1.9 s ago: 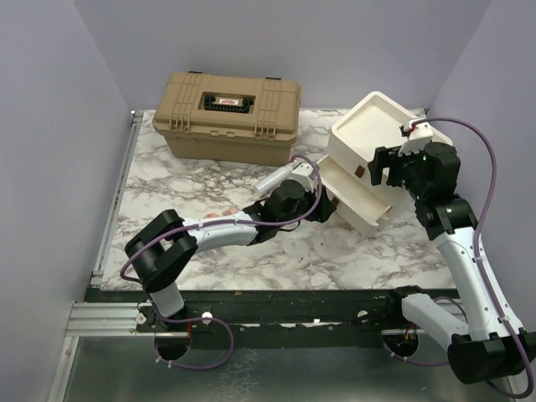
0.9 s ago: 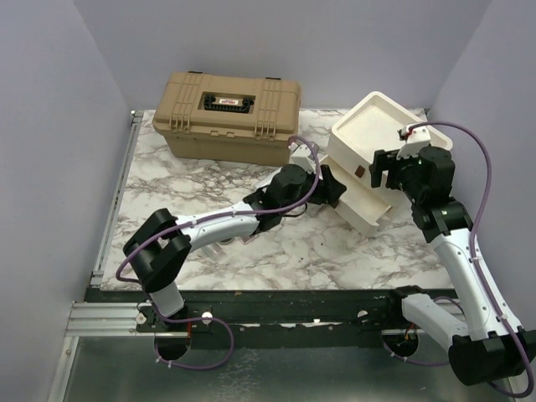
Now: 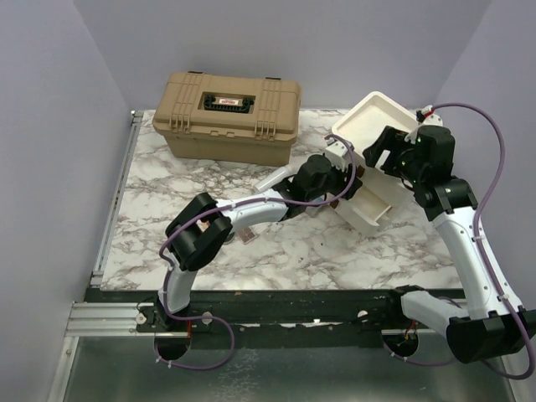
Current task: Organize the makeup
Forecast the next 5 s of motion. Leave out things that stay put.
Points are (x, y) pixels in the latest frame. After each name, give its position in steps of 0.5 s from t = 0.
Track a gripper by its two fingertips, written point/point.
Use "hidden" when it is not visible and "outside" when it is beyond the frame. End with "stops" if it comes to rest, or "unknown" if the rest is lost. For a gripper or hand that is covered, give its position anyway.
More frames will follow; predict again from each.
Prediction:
cream upper drawer: (378, 160) (375, 162) (373, 164) (369, 168) (363, 172) stops
black makeup brushes: hidden hidden hidden (368, 169) (362, 173) (358, 176) stops
robot's left gripper: (347, 175)/(361, 182) (352, 172)/(361, 177) (359, 177)/(359, 177) (354, 179)/(354, 179) (341, 184)/(344, 186) (298, 172)/(318, 180) (274, 184)/(293, 191) (269, 192)/(283, 197) (271, 196)/(280, 200) (275, 203)/(276, 203) (273, 214)/(274, 214)

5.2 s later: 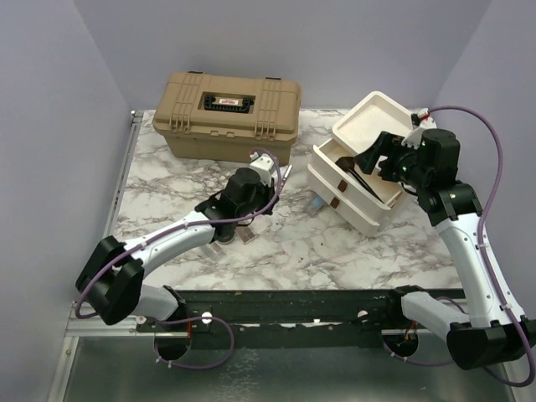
red lip pencil with silver cap: (281, 183) (298, 176) (315, 169) (332, 162) (334, 164) (345, 152) (356, 149) (362, 157) (360, 168) (358, 177) hidden
robot's left gripper: (277, 197)/(278, 198) (291, 184)/(292, 184) (323, 182)/(324, 182) (328, 179)/(329, 179) (331, 180)/(332, 180) (327, 178)/(336, 182) (312, 179)/(326, 182) (311, 181)/(326, 184) (314, 181)/(330, 184) (324, 183)/(339, 186) (335, 183)/(349, 187)
robot's right gripper: (356, 157)/(380, 162) (338, 161)/(349, 162) (335, 165)/(342, 165) (333, 168)/(337, 168) (331, 170)/(333, 170) (333, 167)/(335, 167) (356, 151)/(359, 151) (360, 161)/(363, 161) (358, 172)/(361, 171) (353, 169)/(364, 167) (358, 151)/(379, 151)

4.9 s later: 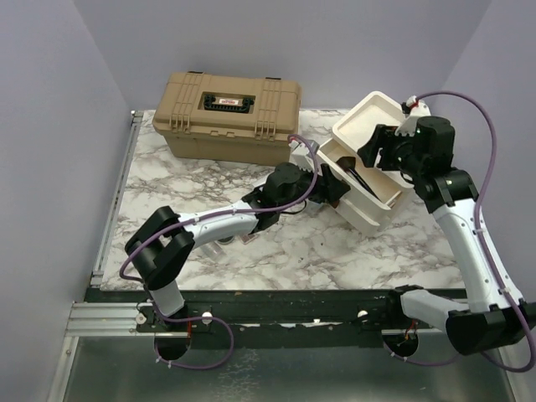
cream upper drawer: (360, 174) (365, 170) (371, 165) (377, 161) stops
black makeup brushes: (358, 176) (362, 173) (367, 169) hidden hidden hidden hidden hidden hidden hidden hidden
robot's left gripper: (335, 183)/(349, 187) (344, 184)/(356, 187) (353, 184)/(364, 188) (360, 181)/(372, 185) (365, 179)/(377, 183) (356, 187)/(368, 192) (334, 186)/(349, 191) (332, 188)/(347, 191) (324, 200)/(339, 205) (325, 199)/(336, 204) (338, 202)/(342, 204)

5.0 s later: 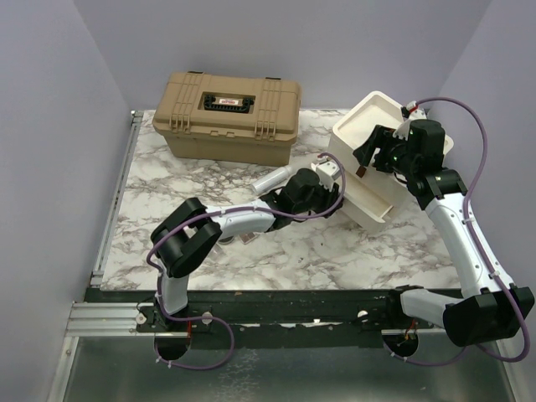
robot's left gripper: (338, 202)/(342, 204) (334, 208)/(334, 208) (325, 212)/(325, 212) (320, 209)/(330, 216) (275, 204)/(297, 209) (231, 218)/(257, 214) (194, 219)/(221, 206) (179, 217)/(206, 202) (174, 215)/(202, 201) stops
robot's right gripper: (354, 152)/(374, 156) (354, 152)/(373, 156) (352, 152)/(371, 156) (353, 153)/(372, 156) (351, 150)/(370, 151) (318, 159)/(332, 156) (277, 216)/(293, 207) (248, 239)/(264, 227) (240, 233)/(257, 220) (238, 238)/(253, 223) (243, 236)/(256, 226)

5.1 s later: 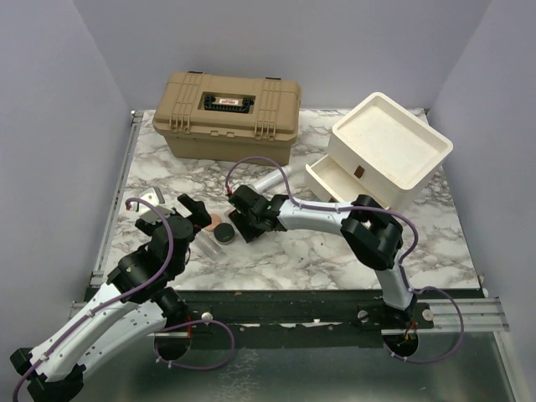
pink rectangular makeup palette: (240, 225) (250, 211) (261, 195) (311, 173) (331, 179) (337, 183) hidden hidden hidden hidden (349, 196)
robot's left gripper: (173, 217)/(201, 203) (178, 218)/(206, 204) (184, 217)/(212, 204) (199, 217)/(228, 207) (210, 217)/(239, 211) (215, 215)/(244, 210) stops
robot's right gripper: (246, 236)/(258, 226) (251, 231)/(264, 221) (269, 212)/(282, 203) (321, 189)/(336, 184) (339, 196)/(354, 191) (346, 195)/(362, 189) (348, 196)/(363, 188) (348, 196)/(363, 188) (347, 196)/(363, 188) (347, 197)/(364, 188) (329, 179)/(346, 173)

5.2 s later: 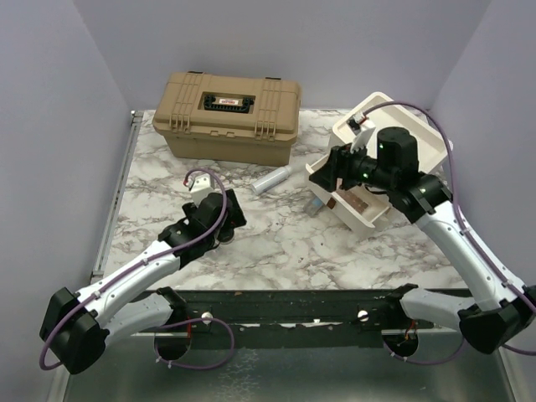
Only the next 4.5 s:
robot's left gripper: (213, 219)/(241, 211) (202, 218)/(227, 204) (184, 221)/(207, 202) (152, 218)/(171, 196) (153, 217)/(175, 196) (153, 218)/(175, 197) (156, 217)/(178, 197) (160, 216)/(182, 195) (176, 211)/(199, 193) (190, 209)/(215, 193)
robot's right gripper: (311, 176)/(326, 170) (277, 201)/(303, 188) (251, 220)/(275, 204) (227, 245)/(248, 226) (222, 241)/(243, 222) (217, 242)/(238, 224) (216, 239)/(233, 226) (228, 238)/(244, 228) (257, 244)/(274, 236) (266, 213)/(286, 205)

